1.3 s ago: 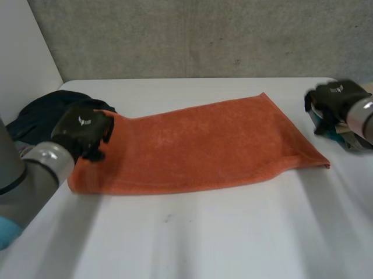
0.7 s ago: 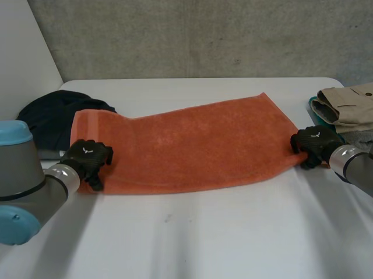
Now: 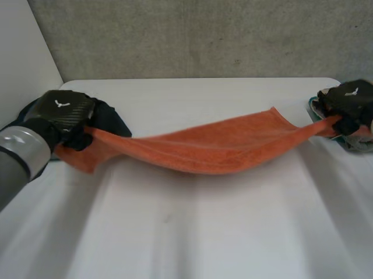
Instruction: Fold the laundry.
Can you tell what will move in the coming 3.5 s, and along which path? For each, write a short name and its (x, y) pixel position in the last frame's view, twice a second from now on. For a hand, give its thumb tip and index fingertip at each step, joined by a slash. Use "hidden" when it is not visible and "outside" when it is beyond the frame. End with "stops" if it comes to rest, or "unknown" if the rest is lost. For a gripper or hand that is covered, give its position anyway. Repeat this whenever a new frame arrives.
orange towel: (204, 146) (205, 159) (207, 158) (209, 158) (210, 158) (189, 49) (185, 42) (194, 103)
left robot hand: (88, 139)/(87, 128) (97, 173)/(103, 153) (99, 195)/(111, 168) (103, 188)/(115, 170) (110, 183)/(121, 165) outside outside (95, 160)/(97, 150)
right robot hand: (337, 127)/(328, 116) (308, 144)/(299, 130) (302, 153)/(292, 137) (302, 156)/(292, 140) (302, 159)/(291, 143) outside outside (315, 152)/(311, 143)

